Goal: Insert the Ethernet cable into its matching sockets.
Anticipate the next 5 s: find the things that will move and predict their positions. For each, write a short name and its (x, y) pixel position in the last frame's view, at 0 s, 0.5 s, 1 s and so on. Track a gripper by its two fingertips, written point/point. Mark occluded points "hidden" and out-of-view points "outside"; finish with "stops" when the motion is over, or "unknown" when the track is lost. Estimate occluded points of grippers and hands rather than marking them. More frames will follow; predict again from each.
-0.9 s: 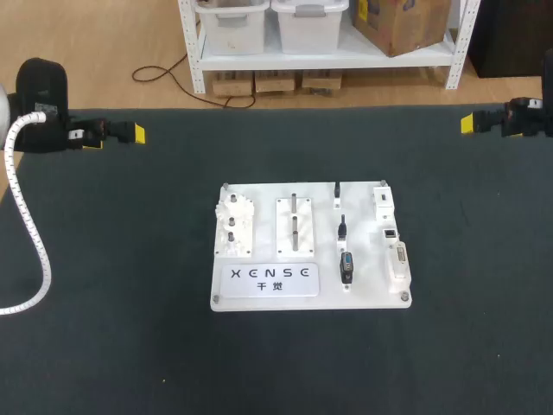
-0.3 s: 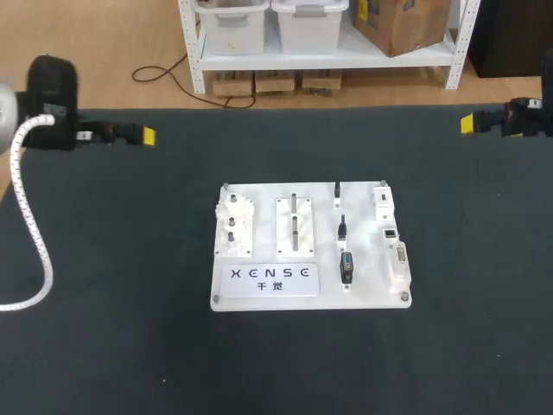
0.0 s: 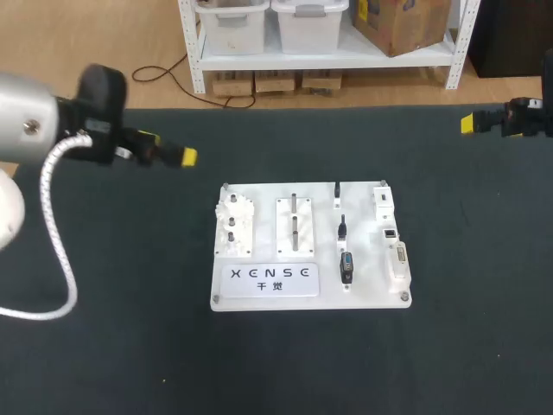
robot's left gripper: (159, 145)/(194, 160) (225, 173)/(242, 209) (250, 186)/(250, 230) (255, 197)/(258, 240) stops
robot's right gripper: (465, 128)/(503, 131) (465, 128)/(503, 131) (465, 128)/(503, 131) (465, 128)/(503, 131) (464, 133)/(501, 135) (387, 146)/(430, 150) (341, 185)/(390, 183) (321, 216)/(373, 211) (323, 230)/(375, 225) (334, 232)/(359, 229) (340, 232)/(349, 231)

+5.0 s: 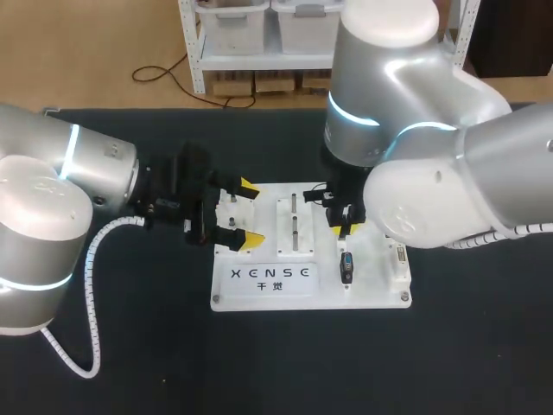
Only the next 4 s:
black Ethernet cable plug: (344, 229) (347, 222) (372, 209) (387, 216) (392, 220) (392, 220) (393, 222) stops
robot's right gripper: (340, 232)/(349, 231) (342, 225)/(350, 224) (368, 213)/(376, 212) (383, 220)/(391, 219) (388, 223)/(395, 222) (389, 223)/(397, 222) (390, 223)/(398, 223) (391, 225)/(399, 225) (389, 229)/(397, 228)

